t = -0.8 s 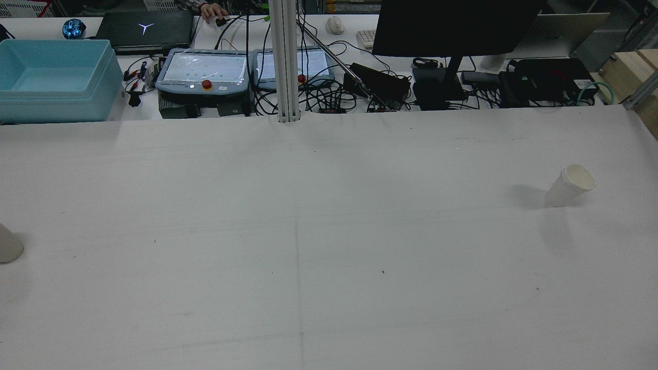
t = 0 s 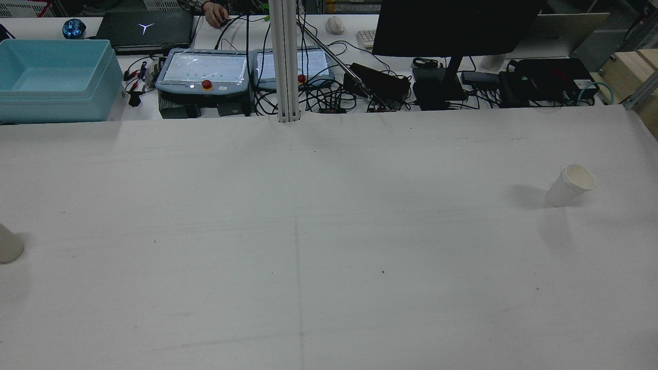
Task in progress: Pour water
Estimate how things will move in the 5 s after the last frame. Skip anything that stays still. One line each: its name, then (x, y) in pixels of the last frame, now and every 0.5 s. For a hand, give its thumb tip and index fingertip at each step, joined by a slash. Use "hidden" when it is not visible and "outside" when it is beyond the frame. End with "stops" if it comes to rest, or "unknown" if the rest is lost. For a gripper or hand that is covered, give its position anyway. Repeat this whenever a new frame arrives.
beige cup: (4, 243) (4, 243) (4, 243) (4, 241) (5, 239) (6, 237) (3, 244) (0, 246) (0, 227) (0, 221) (0, 217)
left robot hand: outside outside outside outside (0, 254)/(19, 200) (0, 251)/(28, 198) (0, 250)/(28, 201) (0, 252)/(23, 210) (4, 242)/(21, 201) (4, 236)/(23, 196) (3, 231)/(23, 191)
right robot hand: outside (657, 111)/(633, 76) (657, 110)/(624, 82) (657, 111)/(622, 84) (657, 112)/(623, 85) (657, 113)/(625, 85) (657, 113)/(626, 84) (657, 118)/(631, 86) (657, 177)/(642, 141) (657, 191)/(641, 154) (621, 192)/(605, 154)

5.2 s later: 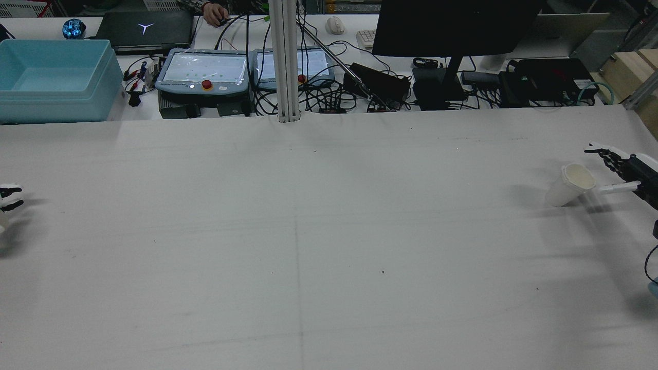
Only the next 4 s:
beige cup: (0, 216) (0, 216) (1, 216) (24, 209) (48, 203) (108, 197) (268, 189) (304, 179) (334, 179)
white paper cup: (570, 185) (570, 185) (571, 182) (569, 129) (568, 75) (544, 35) (451, 44) (409, 84) (395, 111)
left robot hand: (3, 229)/(23, 189) (1, 229)/(21, 189) (3, 229)/(22, 189) (34, 225)/(55, 187) (66, 221)/(89, 185) (131, 217)/(154, 183) (287, 213)/(309, 182) (323, 205)/(345, 171) (354, 208)/(376, 171)
right robot hand: (598, 190)/(584, 151) (574, 201)/(563, 163) (573, 199)/(561, 161) (570, 151)/(551, 112) (567, 104)/(540, 63) (544, 68)/(513, 23) (456, 76)/(433, 22) (419, 111)/(400, 65) (406, 137)/(387, 90)

